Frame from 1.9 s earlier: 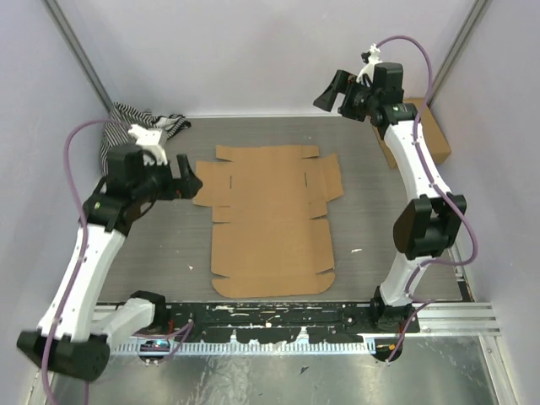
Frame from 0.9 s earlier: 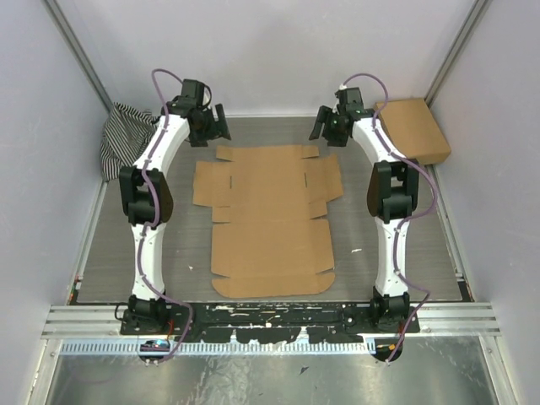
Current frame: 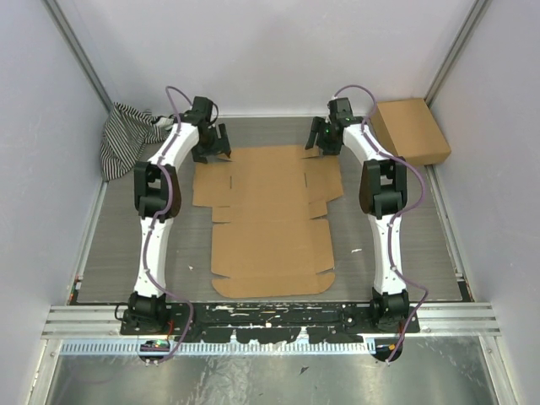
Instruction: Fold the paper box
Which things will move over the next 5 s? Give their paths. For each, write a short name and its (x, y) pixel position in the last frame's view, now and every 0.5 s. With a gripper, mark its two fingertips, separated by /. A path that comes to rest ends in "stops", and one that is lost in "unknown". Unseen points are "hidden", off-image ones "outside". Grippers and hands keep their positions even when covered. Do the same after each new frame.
robot's left gripper: (207, 161)/(227, 156) (210, 160)/(228, 155) (214, 158)/(231, 153) (220, 154)/(236, 149) (228, 151)/(244, 146) (232, 152)/(247, 148) (234, 153)/(248, 149) (239, 155)/(253, 151) stops
robot's right gripper: (306, 149)/(322, 153) (306, 148)/(317, 151) (302, 148)/(312, 151) (295, 146)/(305, 148) (287, 137)/(298, 139) (305, 142)/(317, 146) (304, 146)/(316, 150) (297, 148)/(309, 151) (290, 148)/(302, 151) (289, 149)/(302, 151) (287, 154)/(300, 155)

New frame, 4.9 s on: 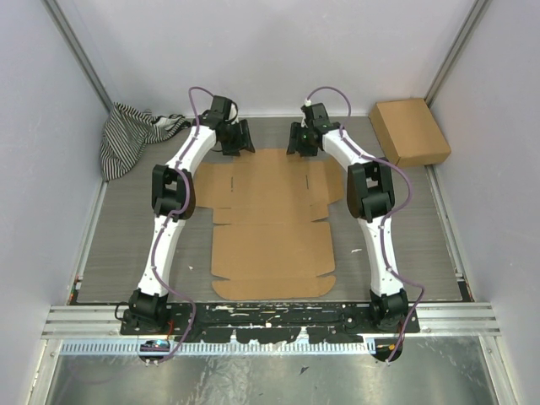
robot's left gripper: (240, 155)/(253, 151) (221, 151)/(241, 145) (200, 227)/(221, 219) (203, 226)/(223, 218) (208, 227)/(225, 221) (219, 221)/(229, 218) (236, 212)/(246, 210) (245, 216)/(256, 213) (234, 177)/(251, 175) (224, 153)/(238, 152) (231, 153)/(236, 152)
robot's right gripper: (287, 154)/(299, 155) (297, 135)/(316, 138) (320, 202)/(338, 205) (319, 210)/(334, 213) (314, 214)/(327, 216) (311, 211)/(322, 212) (305, 210)/(316, 211) (296, 214)/(309, 214) (304, 187)/(322, 188) (323, 175)/(342, 177) (320, 177)/(338, 179)

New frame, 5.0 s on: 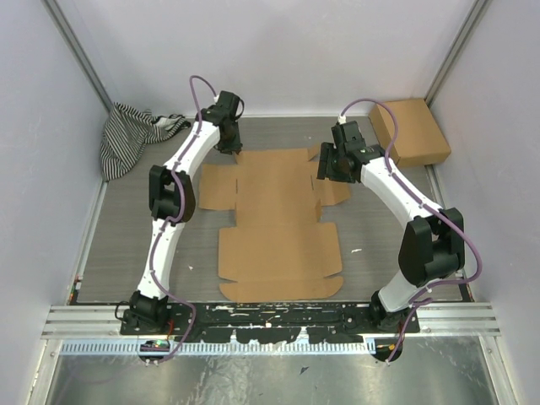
robot's left gripper: (231, 153)/(236, 152) (235, 151)/(235, 151) (227, 151)/(227, 151) (238, 149)/(238, 149) (235, 162)/(235, 162) (232, 163)/(232, 163) (233, 163)/(233, 163) (233, 163)/(233, 163) (217, 142)/(228, 147) (223, 158)/(227, 159) (224, 165)/(229, 166)
robot's right gripper: (320, 177)/(338, 179) (321, 177)/(338, 179) (324, 165)/(343, 168) (331, 150)/(352, 152) (336, 147)/(362, 147) (337, 159)/(362, 157) (337, 163)/(353, 162) (338, 168)/(340, 168) (334, 164)/(334, 164) (325, 160)/(325, 160) (323, 162)/(323, 162)

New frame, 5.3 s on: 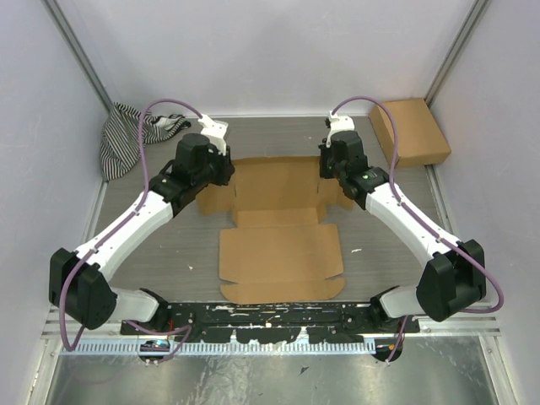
brown cardboard box blank: (278, 227) (277, 231) (268, 227) (260, 221) (265, 225) (265, 227) (266, 231) stops
robot's left gripper: (229, 167)/(233, 168) (228, 170)/(228, 170) (220, 182)/(220, 182) (225, 158)/(225, 158) (226, 164)/(226, 164) (225, 163)/(225, 163) (228, 171)/(228, 171) (226, 170)/(226, 170) (225, 176)/(225, 176) (226, 178)/(226, 178) (226, 180)/(226, 180)
robot's right gripper: (321, 162)/(322, 162) (316, 164)/(327, 163) (351, 133)/(373, 135) (360, 169)/(372, 172) (337, 186)/(349, 187) (324, 191)/(336, 190) (315, 195)/(326, 193) (315, 197)/(328, 194) (311, 205)/(324, 201) (306, 210)/(319, 205) (305, 208)/(322, 203)

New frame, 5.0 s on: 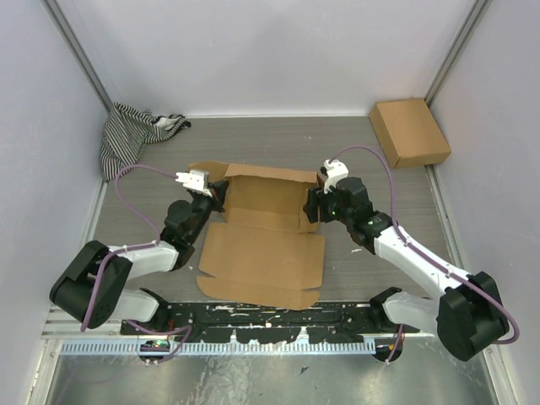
robot's left gripper: (226, 180)/(226, 180) (226, 186)/(226, 186) (227, 186)/(227, 186) (227, 186)/(227, 186) (227, 186)/(227, 186) (228, 187)/(228, 187) (229, 187)/(229, 187) stops
robot's right gripper: (305, 208)/(322, 203) (307, 219)/(323, 214) (306, 218)/(323, 214) (307, 211)/(324, 208) (304, 210)/(322, 206) (310, 206)/(314, 205) (304, 207)/(317, 204) (299, 215)/(315, 210) (303, 214)/(312, 212) (310, 218)/(316, 216) (312, 212)/(314, 212)

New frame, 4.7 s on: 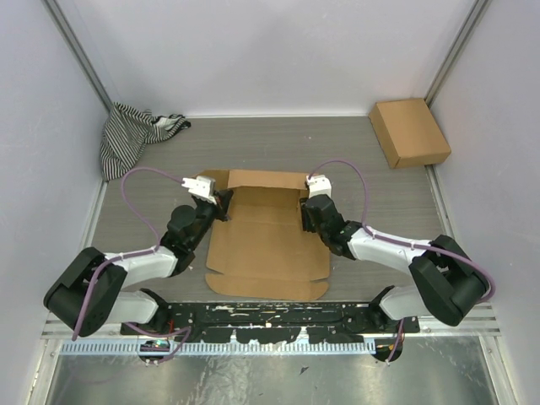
brown cardboard box blank: (267, 233) (269, 230) (266, 220) (279, 217) (283, 215) (283, 217) (283, 220) (281, 223) (277, 222) (277, 225) (274, 227)
robot's left gripper: (231, 190)/(231, 190) (230, 189)/(230, 189) (215, 184)/(233, 187) (160, 153)/(179, 147) (185, 186)/(196, 183) (197, 172)/(207, 170) (223, 183)/(234, 187) (227, 185)/(238, 189) (237, 179)/(242, 180) (235, 178)/(235, 178) (229, 184)/(231, 185)
robot's right gripper: (305, 215)/(317, 213) (313, 205)/(314, 205) (311, 202)/(312, 202) (323, 198)/(324, 198) (327, 195)/(327, 195) (325, 195)/(325, 195) (325, 196)/(325, 195) (321, 199)/(322, 199) (319, 200)/(320, 200) (319, 204)/(319, 204) (318, 206)/(318, 206)

